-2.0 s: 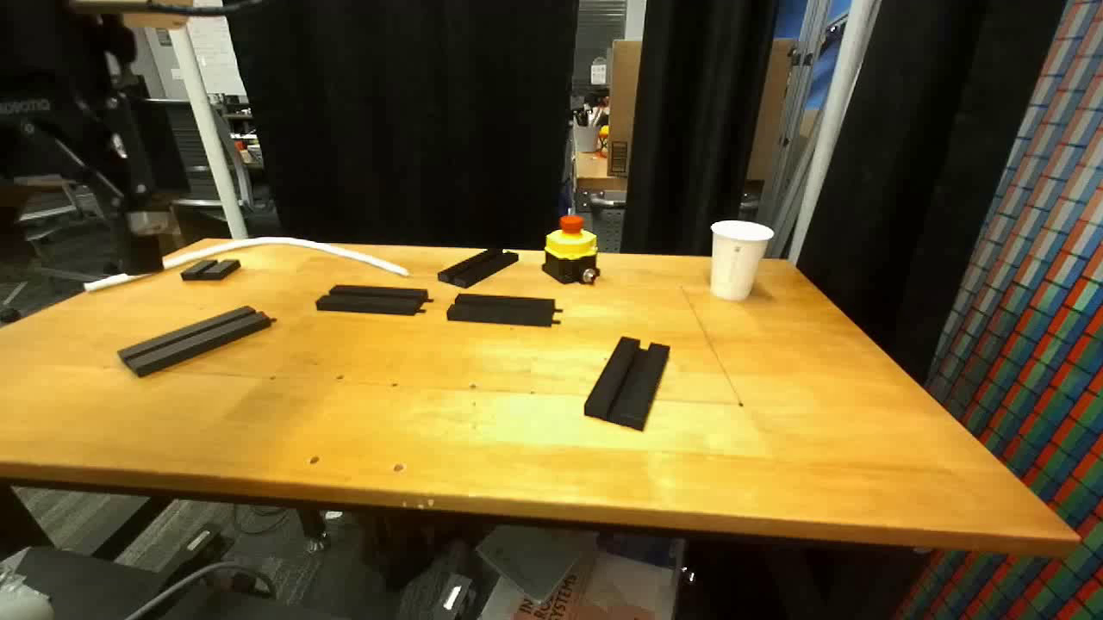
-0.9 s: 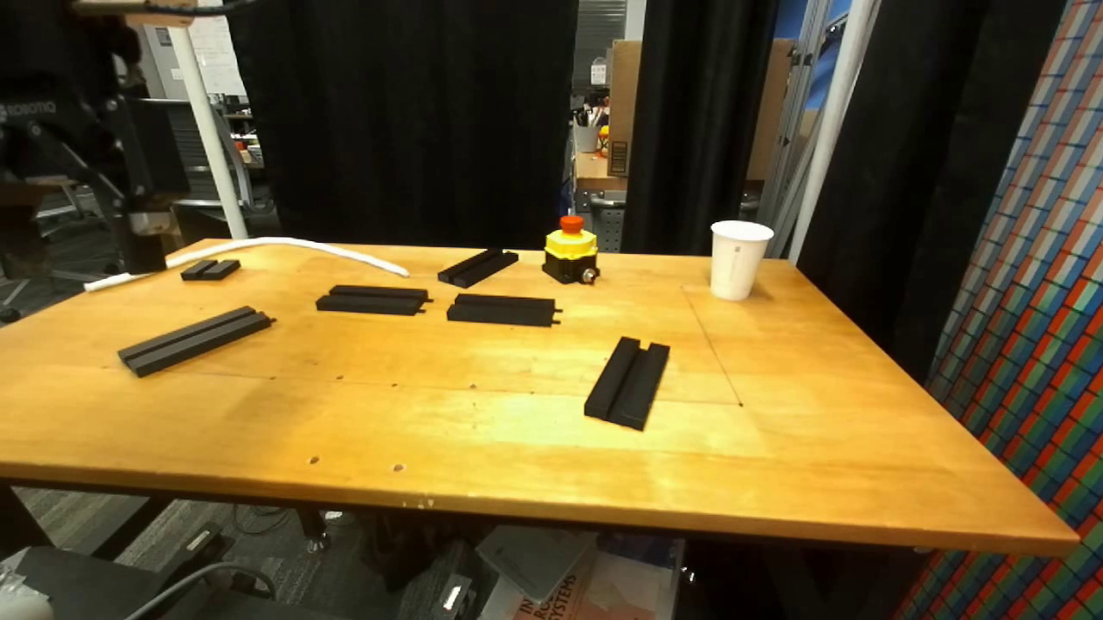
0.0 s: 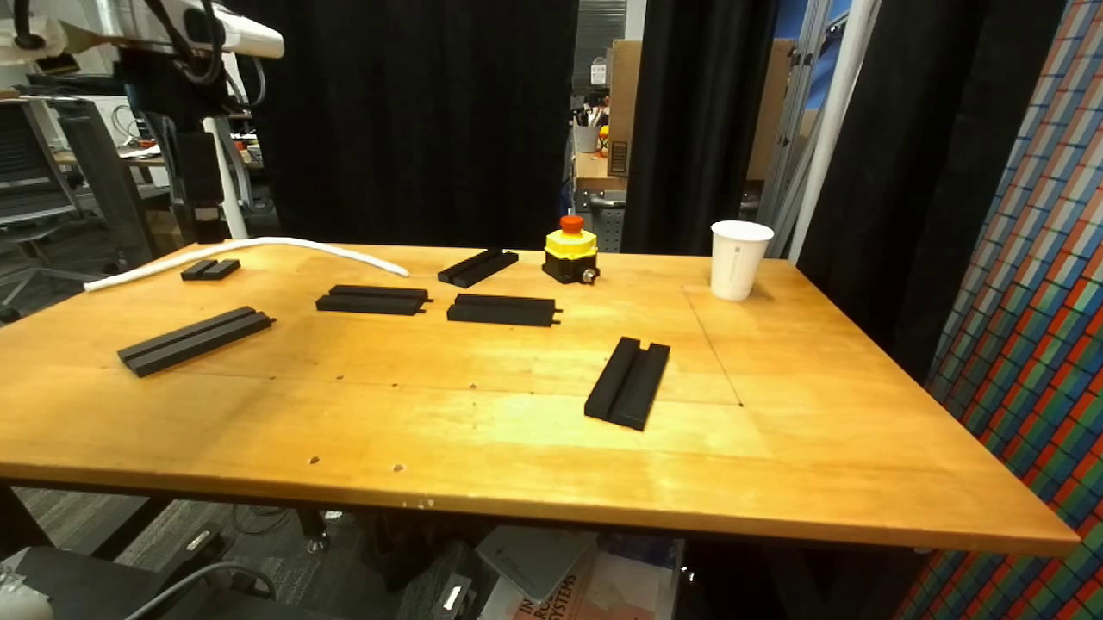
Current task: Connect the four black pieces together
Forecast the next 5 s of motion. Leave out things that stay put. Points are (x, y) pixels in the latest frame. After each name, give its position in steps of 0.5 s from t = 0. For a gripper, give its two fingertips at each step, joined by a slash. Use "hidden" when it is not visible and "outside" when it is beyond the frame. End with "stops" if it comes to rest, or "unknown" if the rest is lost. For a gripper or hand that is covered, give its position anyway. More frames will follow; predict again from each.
gripper: (216, 242)/(204, 221) (221, 239)/(241, 214) (262, 245)/(298, 222) (283, 276)/(327, 253) (302, 298)/(345, 275) (352, 296)/(383, 272) (341, 297)/(362, 273) (318, 309)/(341, 284) (315, 311)/(338, 286) (317, 312)/(341, 288) (327, 311)/(347, 290)

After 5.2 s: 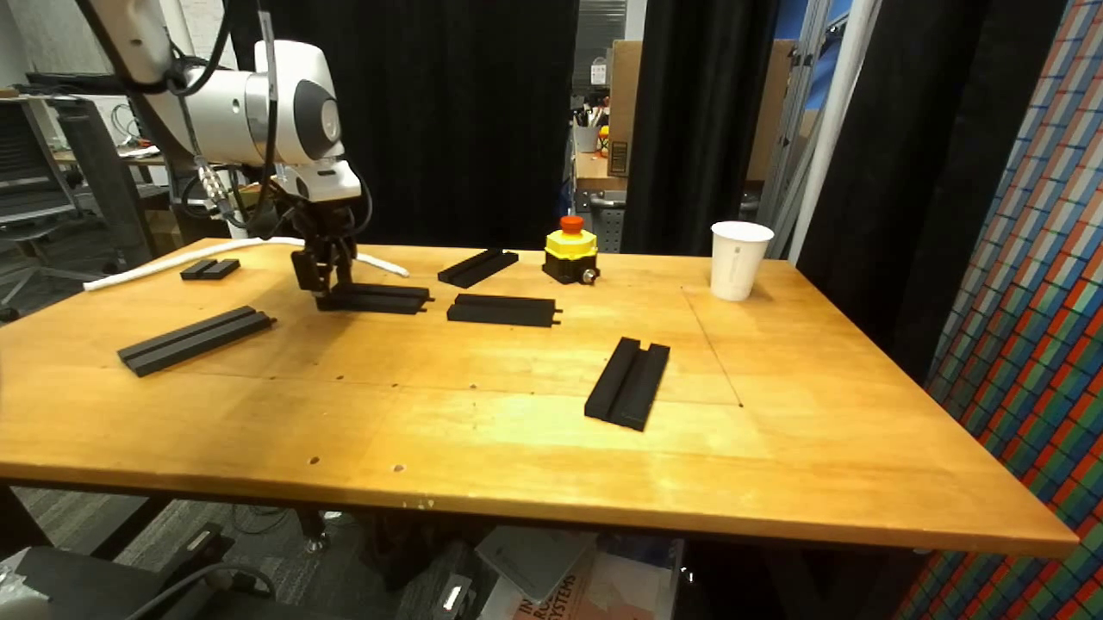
black grooved track piece: (372, 298) (359, 296) (332, 287) (300, 281) (249, 290) (232, 293) (216, 295) (172, 311) (121, 338) stops
black grooved track piece: (195, 341) (195, 341) (195, 341) (195, 341) (195, 341) (195, 341) (192, 342) (174, 352) (183, 360) stops
gripper: (328, 308)/(346, 290) (311, 307)/(329, 288) (286, 299)/(305, 280) (255, 293)/(277, 274) (197, 299)/(227, 282) (184, 300)/(217, 283) (168, 304)/(200, 282) (110, 323)/(143, 297) (52, 352)/(93, 328) (49, 358)/(89, 338) (50, 359)/(89, 338)

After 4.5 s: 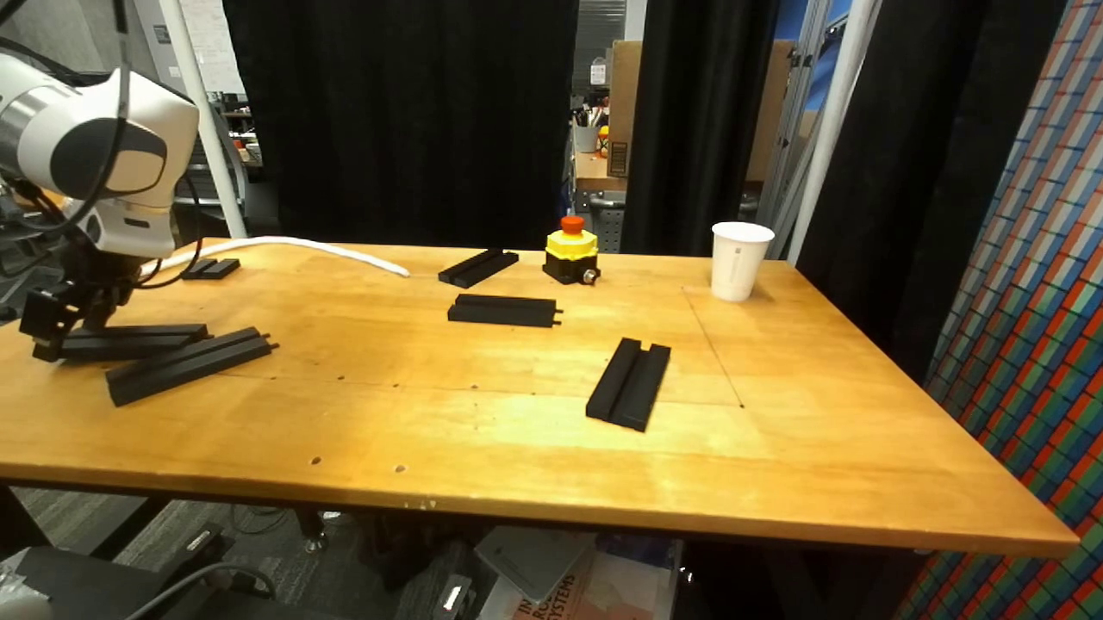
gripper: (50, 358)/(89, 338) (50, 359)/(89, 338) (51, 368)/(95, 341) (78, 360)/(119, 328) (94, 297)/(121, 271) (82, 304)/(86, 278) (136, 344)/(128, 316) (171, 359)/(159, 330) (161, 376)/(146, 346) (155, 387)/(141, 356) (160, 393)/(147, 362)

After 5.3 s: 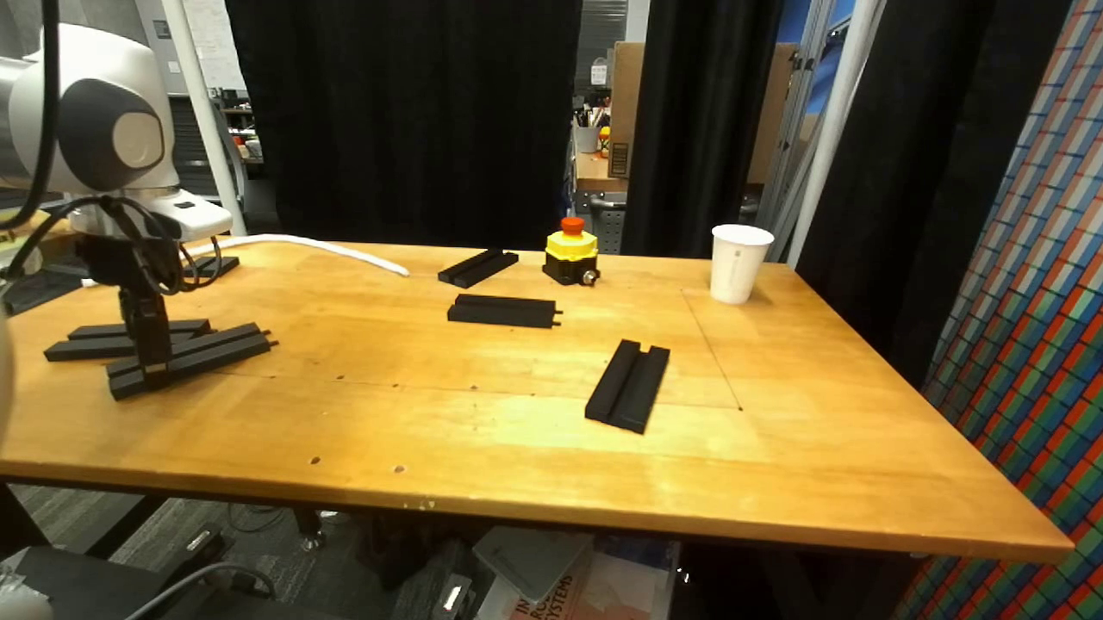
black grooved track piece: (190, 362) (198, 359) (221, 346) (248, 320) (248, 317) (239, 323) (243, 323) (251, 319) (259, 313) stops
gripper: (160, 385)/(149, 361) (165, 384)/(159, 359) (188, 369)/(185, 344) (219, 344)/(218, 319) (218, 332)/(225, 306) (199, 341)/(216, 314) (204, 337)/(223, 311) (216, 331)/(234, 306) (223, 325)/(241, 302) (230, 329)/(245, 306) (234, 332)/(247, 309)

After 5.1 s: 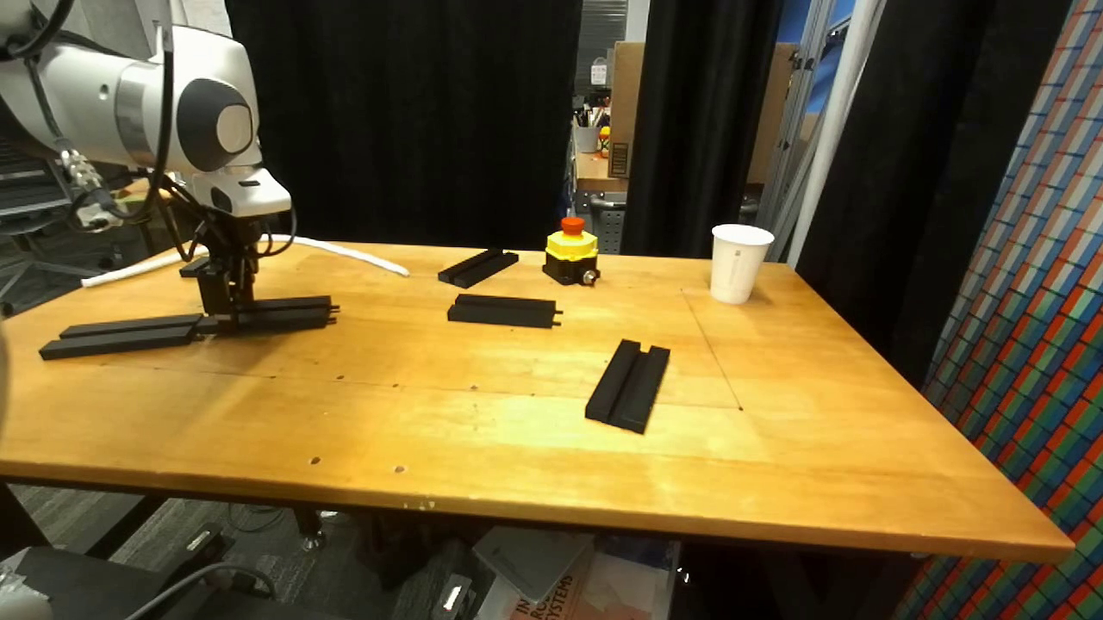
black grooved track piece: (122, 336) (116, 336) (113, 337) (109, 338) (100, 339) (92, 341) (87, 343) (82, 344) (81, 344) (69, 345) (59, 347)
black grooved track piece: (265, 315) (254, 318) (251, 319) (247, 321) (240, 323) (233, 324) (230, 325) (227, 327) (226, 327) (214, 327) (204, 328)
gripper: (232, 332)/(245, 309) (220, 336)/(233, 313) (218, 337)/(231, 314) (215, 338)/(228, 316) (206, 340)/(219, 317) (200, 341)/(213, 318) (198, 342)/(211, 319) (192, 345)/(206, 322) (190, 346)/(204, 323) (182, 346)/(197, 323) (162, 350)/(180, 323)

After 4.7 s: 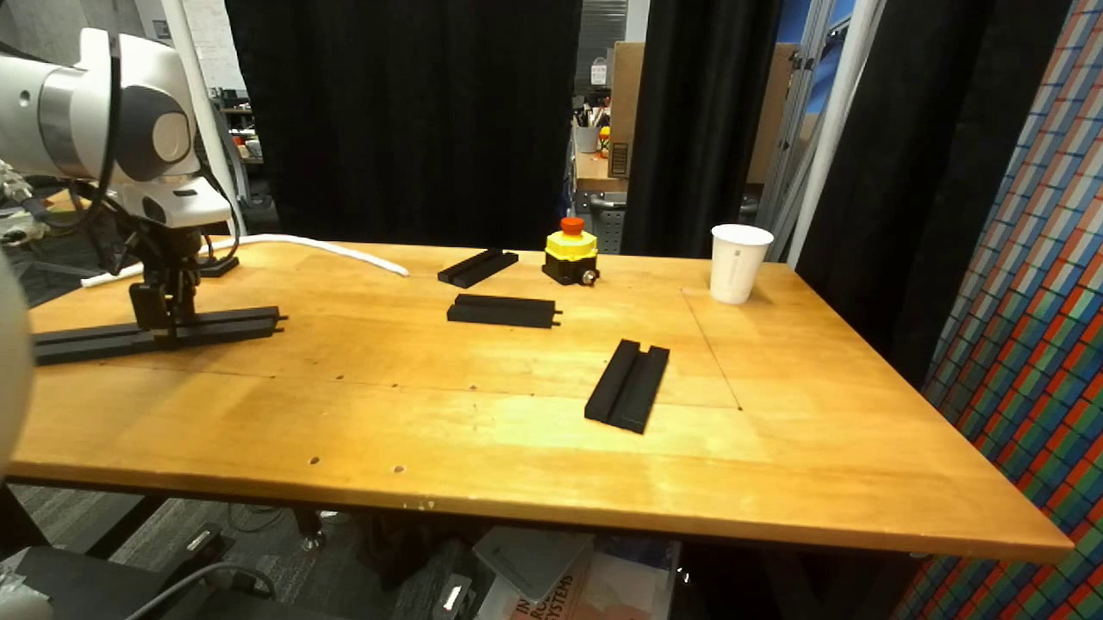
gripper: (171, 347)/(186, 322) (159, 358)/(181, 323) (156, 352)/(179, 317) (125, 282)/(156, 257) (191, 210)/(231, 192) (297, 213)/(333, 194) (398, 263)/(410, 237) (434, 267)/(434, 242) (446, 280)/(450, 253) (459, 303)/(465, 276) (465, 322)/(471, 294)

